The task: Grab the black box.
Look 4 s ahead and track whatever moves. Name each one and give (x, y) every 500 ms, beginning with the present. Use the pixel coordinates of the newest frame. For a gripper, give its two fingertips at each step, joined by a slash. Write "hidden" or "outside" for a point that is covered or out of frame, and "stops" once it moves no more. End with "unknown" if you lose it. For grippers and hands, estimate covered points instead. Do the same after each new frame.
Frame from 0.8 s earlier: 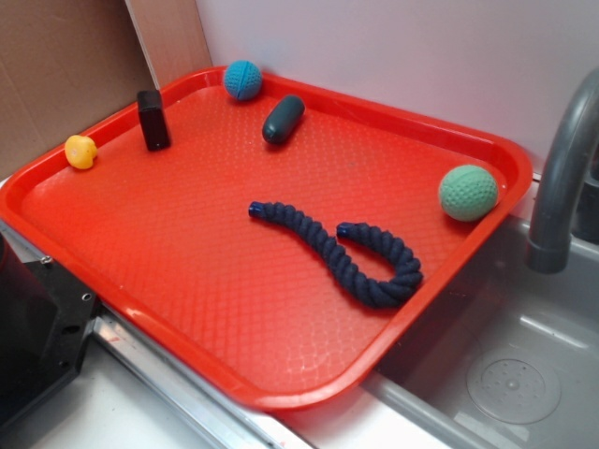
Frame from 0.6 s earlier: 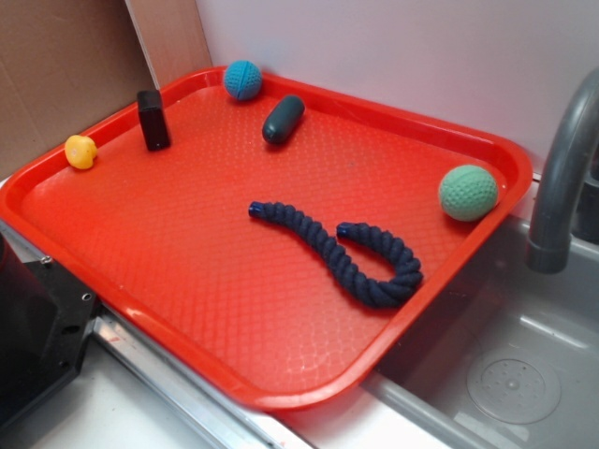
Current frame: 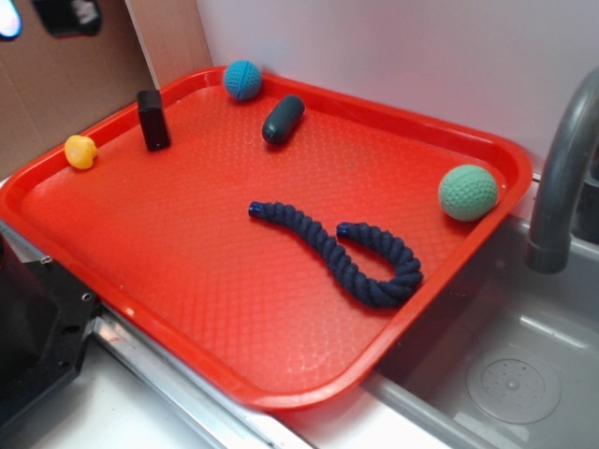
black box: (153, 121) (153, 121) (153, 121) (153, 121) (159, 116) (162, 114) (166, 112) (131, 69) (110, 43)
robot's right gripper: (26, 45)/(89, 42) (56, 43)/(125, 27) (69, 54)/(138, 37) (125, 112)/(188, 92) (140, 118)/(200, 102) (145, 120)/(204, 106) (154, 125)/(193, 118) (141, 103)/(179, 96) (106, 15)/(148, 4)

